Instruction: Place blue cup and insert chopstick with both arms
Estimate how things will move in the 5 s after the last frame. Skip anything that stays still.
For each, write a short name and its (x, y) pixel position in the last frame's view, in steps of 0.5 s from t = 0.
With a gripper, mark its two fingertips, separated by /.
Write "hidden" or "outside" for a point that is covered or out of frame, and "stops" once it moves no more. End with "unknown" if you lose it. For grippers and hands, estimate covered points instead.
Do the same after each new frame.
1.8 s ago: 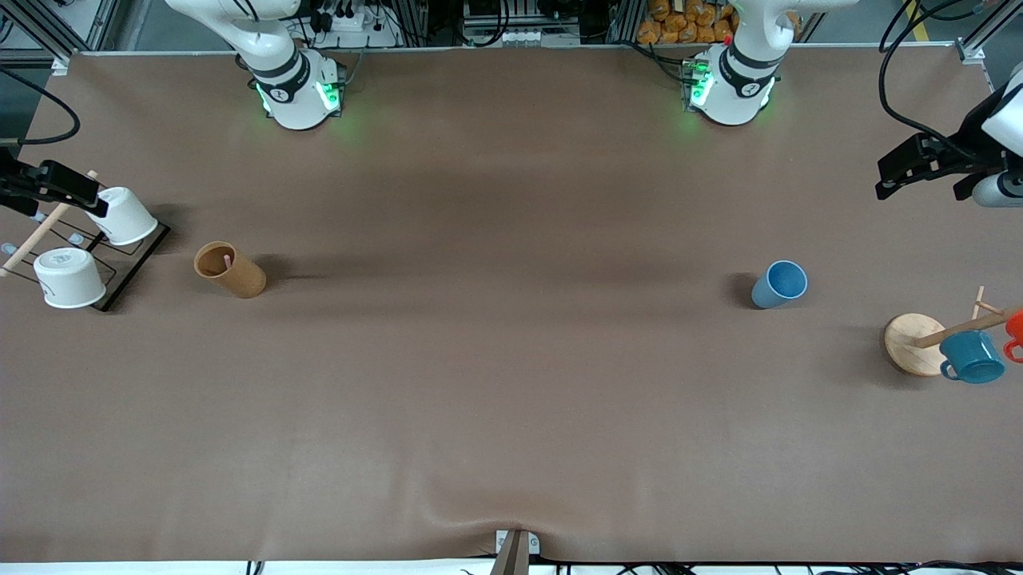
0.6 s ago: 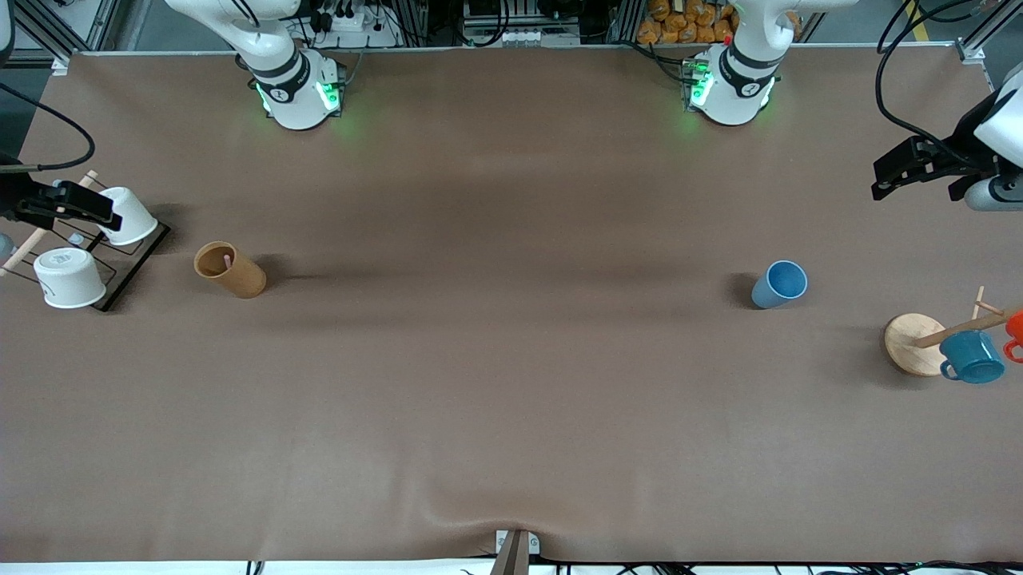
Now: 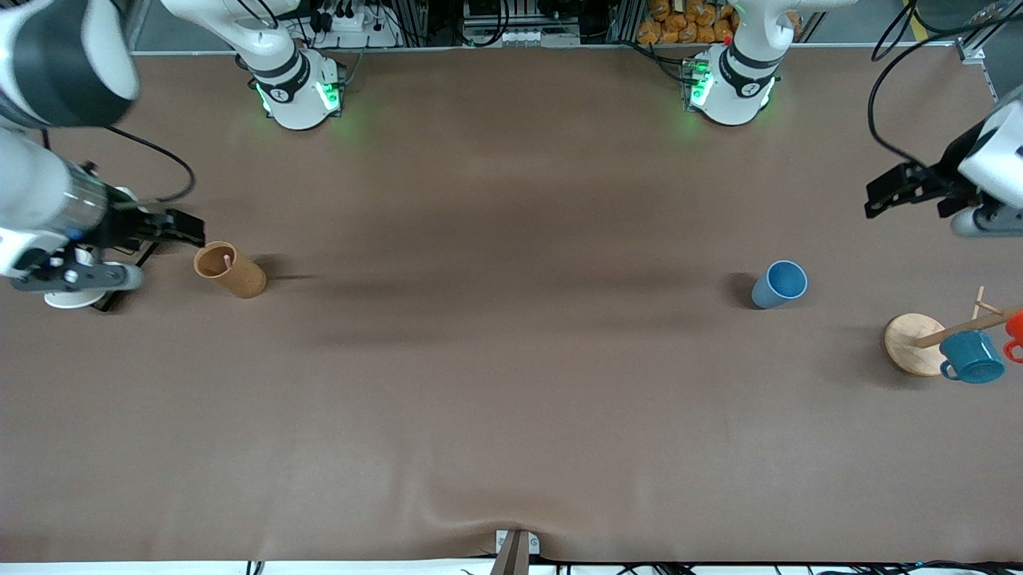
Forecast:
blue cup: (780, 284) (780, 284) (780, 284) (780, 284) (780, 285) (761, 286) (681, 271) (567, 251) (526, 245) (502, 241) (502, 241)
robot's left gripper: (870, 213)/(936, 212) (834, 256)/(890, 254) (800, 266)/(847, 263) (788, 279)/(831, 275) (788, 286)/(811, 284) (791, 289)/(793, 289) (699, 272)/(702, 272) (566, 241)/(568, 241) (512, 230)/(514, 229) (506, 235)/(520, 232) (497, 232)/(540, 221)
robot's right gripper: (139, 245)/(200, 241) (167, 274)/(227, 270) (188, 271)/(244, 272) (210, 259)/(255, 261) (210, 253)/(246, 254) (204, 257)/(233, 259) (208, 257)/(232, 258) (213, 254)/(232, 256) (218, 255)/(232, 256) stops

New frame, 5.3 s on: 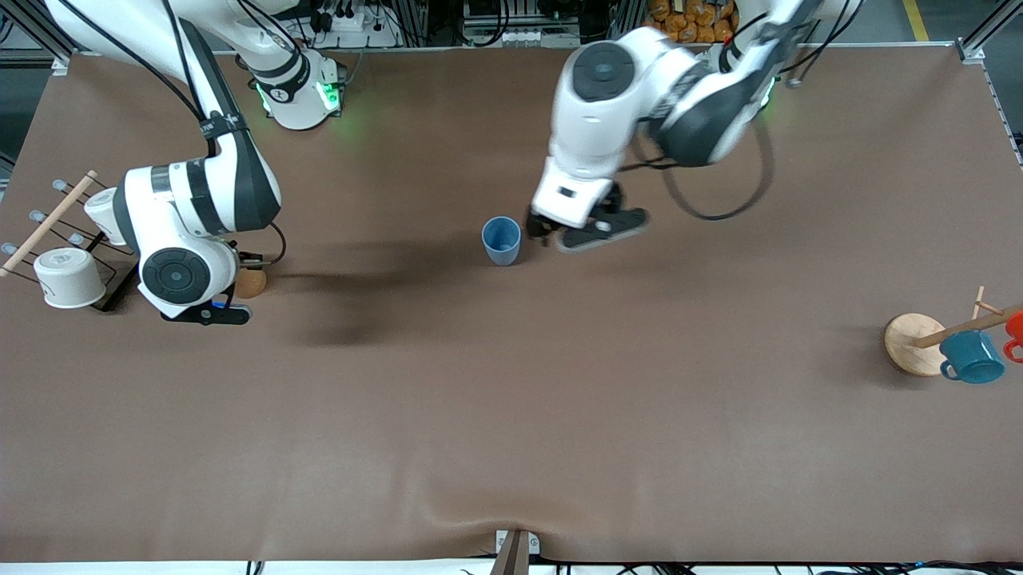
pink chopstick: hidden hidden hidden hidden hidden (238, 249) (246, 231) (282, 221) (332, 216) (386, 214) (431, 216)
robot's left gripper: (542, 239)/(591, 224) (656, 272)/(711, 256) (752, 274)/(812, 261) (847, 252)/(917, 250) (906, 224)/(979, 226) (901, 208)/(972, 210) (878, 208)/(945, 211) (854, 207)/(922, 212) stops
robot's right gripper: (223, 255)/(230, 256) (224, 255)/(230, 255) (222, 250)/(229, 251) (217, 246)/(223, 247) (213, 239)/(218, 240) (199, 225)/(205, 226) (213, 212)/(219, 213) (254, 202)/(260, 204) (305, 196)/(309, 199) (361, 192)/(365, 196) (413, 196)/(416, 201)

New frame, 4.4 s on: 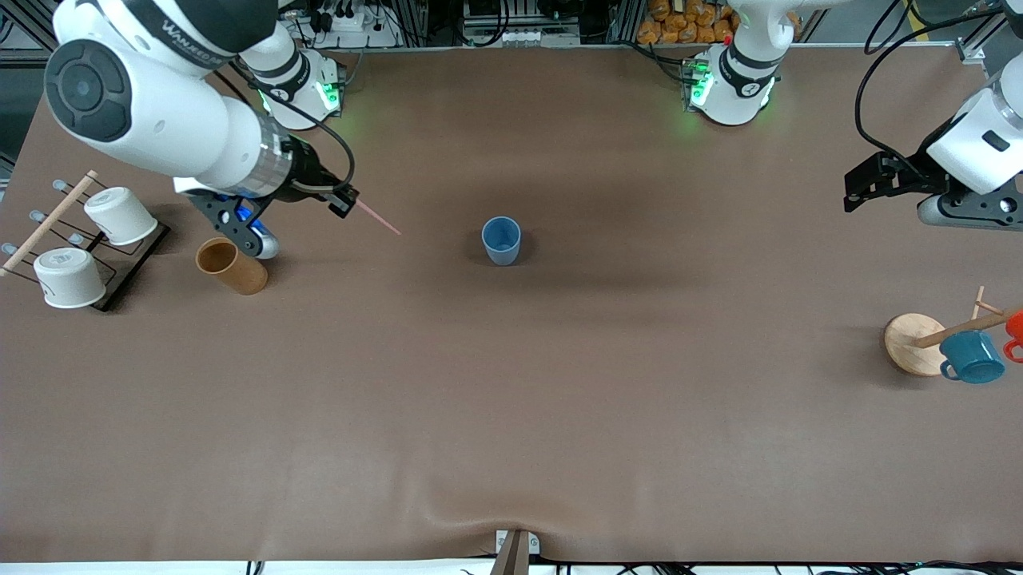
pink chopstick: (374, 214) (419, 215) (463, 217) (485, 219) (494, 223) (504, 226) (501, 237) (497, 249) stops
robot's right gripper: (350, 192)/(354, 196) (395, 196)/(398, 200) (453, 190)/(456, 194) (462, 189)/(465, 193) (483, 183)/(486, 187) (490, 192)/(493, 195) (483, 184)/(500, 206) (474, 177)/(503, 214) (446, 181)/(475, 223) (398, 188)/(431, 230) (328, 191)/(365, 231)

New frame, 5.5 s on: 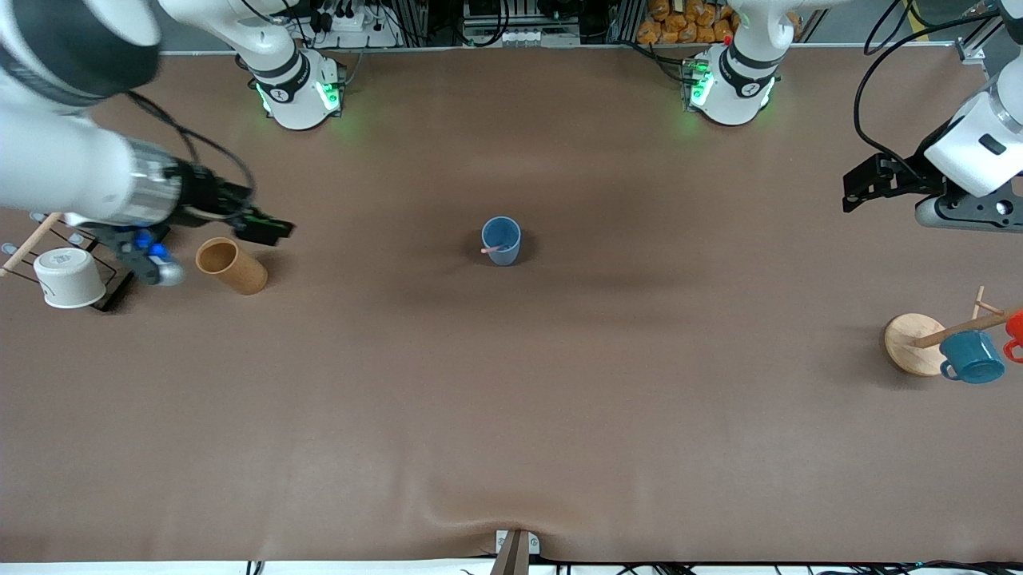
robot's right gripper: (250, 196)/(292, 229) (173, 208)/(214, 231) (123, 208)/(176, 219) (107, 173)/(166, 178) (103, 194)/(163, 198) stops

